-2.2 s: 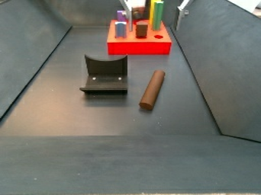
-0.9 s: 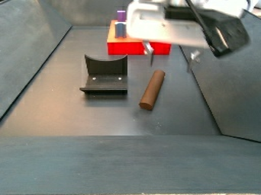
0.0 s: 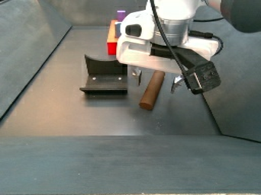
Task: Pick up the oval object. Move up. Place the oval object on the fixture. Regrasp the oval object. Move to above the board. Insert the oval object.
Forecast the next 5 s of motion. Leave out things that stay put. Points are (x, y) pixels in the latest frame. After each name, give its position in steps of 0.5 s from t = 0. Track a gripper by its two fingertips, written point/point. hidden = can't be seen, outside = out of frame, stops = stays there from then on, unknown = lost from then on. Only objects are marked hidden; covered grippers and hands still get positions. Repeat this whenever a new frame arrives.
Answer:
brown oval peg: (153, 90) (153, 90) (152, 88) (151, 86) (152, 80) (153, 67) (154, 56) (155, 38) (153, 20) (141, 14) (130, 14)
gripper: (141, 85)/(170, 91) (135, 87)/(163, 93) (143, 87)/(155, 90) (145, 86)/(157, 89) (145, 80)/(158, 83) (146, 70)/(159, 73) (146, 58)/(161, 60) (149, 40)/(164, 42) (143, 21)/(160, 23) (131, 16)/(148, 17) (122, 14)/(139, 16)

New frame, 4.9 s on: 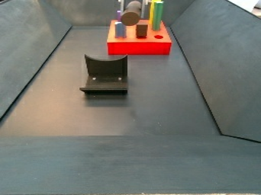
brown oval peg: (132, 13) (121, 17) (107, 18) (103, 18) (105, 29) (105, 47) (105, 56) (105, 62) stops
gripper: (124, 14)/(141, 17) (116, 16)/(133, 18) (97, 20)/(113, 22) (96, 18)/(112, 19) (97, 22)/(112, 23) (98, 51)/(112, 50) (98, 66)/(111, 66) (90, 66)/(119, 66) (86, 46)/(117, 46) (86, 31)/(120, 31) (103, 32)/(136, 32)

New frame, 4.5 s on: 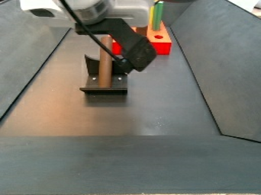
gripper: (86, 31)/(120, 31) (103, 32)/(136, 32) (123, 35)/(156, 36) (134, 37)/(160, 42) (137, 39)/(157, 45) (139, 40)/(153, 46) (141, 43)/(147, 44) (144, 44)/(147, 43) (138, 44)/(139, 42) (128, 44)/(127, 42) (120, 44)/(118, 42)

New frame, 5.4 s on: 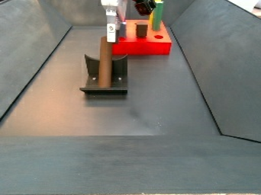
brown oval peg: (106, 62) (106, 62) (104, 59) (107, 41) (109, 22) (111, 5) (111, 0) (126, 0) hidden hidden hidden
gripper: (115, 44)/(113, 42) (111, 44)/(107, 43) (106, 45)/(104, 44) (109, 26)/(108, 23) (112, 5)/outside outside outside outside outside outside outside

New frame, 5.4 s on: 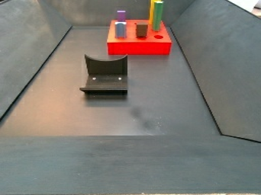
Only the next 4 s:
brown oval peg: hidden hidden hidden (139, 0) (139, 0) (140, 2) (141, 5) (139, 7) (139, 14)

